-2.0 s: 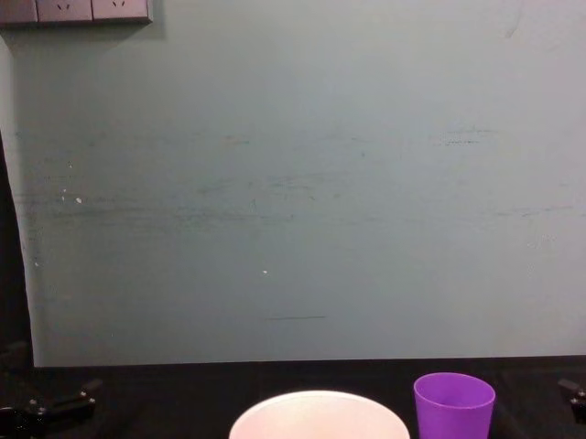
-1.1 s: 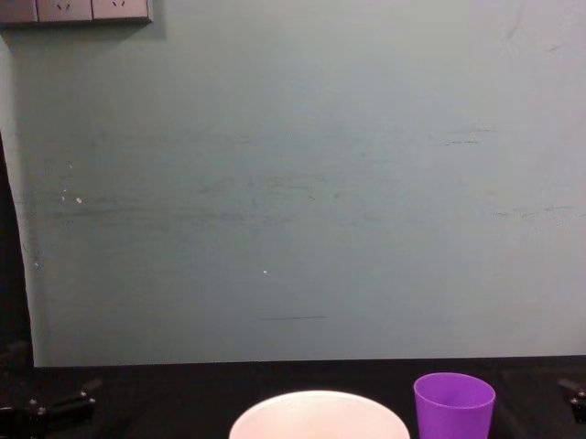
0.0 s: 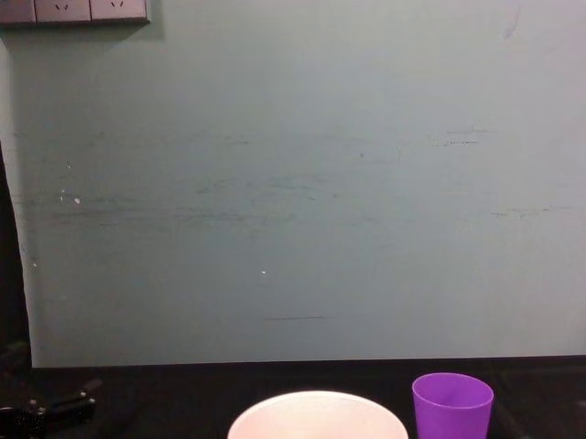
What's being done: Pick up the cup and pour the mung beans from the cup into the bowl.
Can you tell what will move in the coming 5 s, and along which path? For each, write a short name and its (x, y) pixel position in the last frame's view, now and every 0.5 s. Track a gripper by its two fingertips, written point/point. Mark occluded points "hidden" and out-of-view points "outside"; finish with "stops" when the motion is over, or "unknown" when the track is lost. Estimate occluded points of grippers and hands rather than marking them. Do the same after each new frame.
purple plastic cup: (453, 430) (453, 430) (453, 430) (453, 430) (453, 430) (451, 429) (454, 372) (466, 283) (473, 229) stops
robot's right gripper: outside/(579, 415) outside/(510, 413) (427, 426)/(486, 396) (409, 417)/(467, 389) (410, 417)/(466, 390) (416, 413)/(460, 392) (418, 348)/(461, 329) (435, 222)/(478, 214) (438, 200)/(481, 193) stops

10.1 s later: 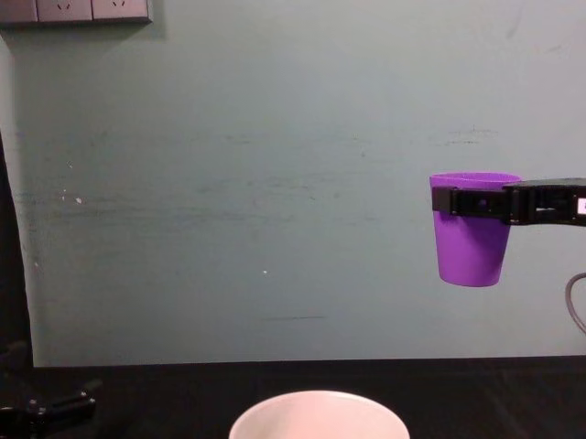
purple plastic cup: (473, 228) (473, 228) (473, 229) (466, 238) (447, 262) (427, 286) (411, 307) (407, 321) (402, 334) (396, 336) (391, 338)
robot's right gripper: (438, 200)/(481, 193) (438, 200)/(481, 193) (438, 200)/(481, 193) (425, 214)/(468, 208) (394, 259)/(435, 242) (384, 325)/(412, 274) (392, 341)/(399, 276) (385, 353)/(382, 285) (383, 377)/(372, 305) (386, 373)/(370, 302) (383, 375)/(363, 305)

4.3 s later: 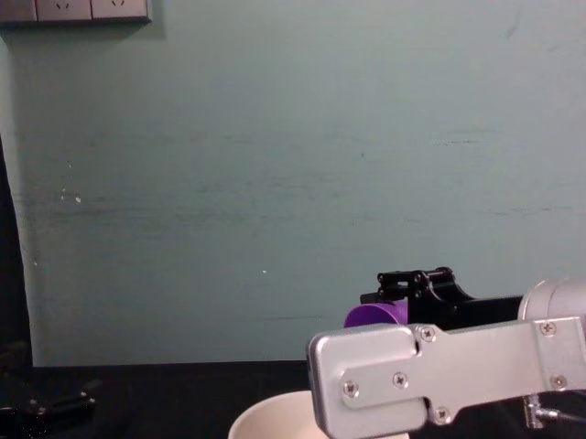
purple plastic cup: (397, 335) (393, 337) (389, 339) (385, 339) (383, 333) (385, 325) (383, 315) (411, 308) (459, 304) (480, 345) (470, 384)
mung beans: hidden hidden (379, 370) (374, 372) (361, 383) (342, 413) hidden hidden hidden hidden hidden
robot's right gripper: (385, 374)/(372, 302) (384, 373)/(365, 302) (383, 380)/(360, 311) (379, 381)/(353, 314) (377, 374)/(346, 310) (383, 363)/(343, 309) (381, 355)/(340, 303) (372, 318)/(371, 246) (426, 263)/(471, 230) (445, 319)/(492, 307) (432, 357)/(477, 351)

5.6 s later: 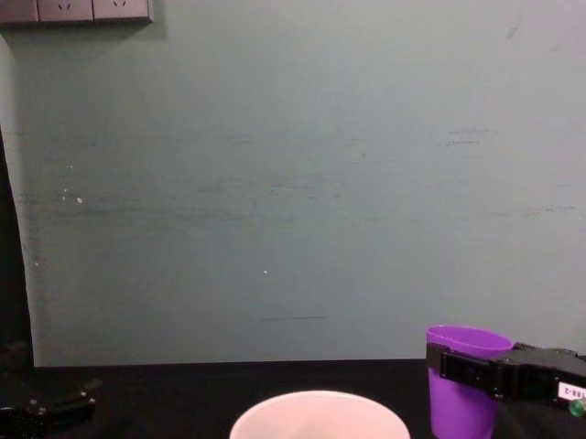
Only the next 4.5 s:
purple plastic cup: (467, 388) (465, 410) (462, 432) (463, 435) stops
robot's right gripper: (432, 356)/(477, 350) (430, 399)/(474, 380) (428, 416)/(473, 397) (426, 420)/(470, 400) (419, 424)/(480, 397) (422, 380)/(486, 356) (499, 315)/(579, 302) (567, 331)/outside stops

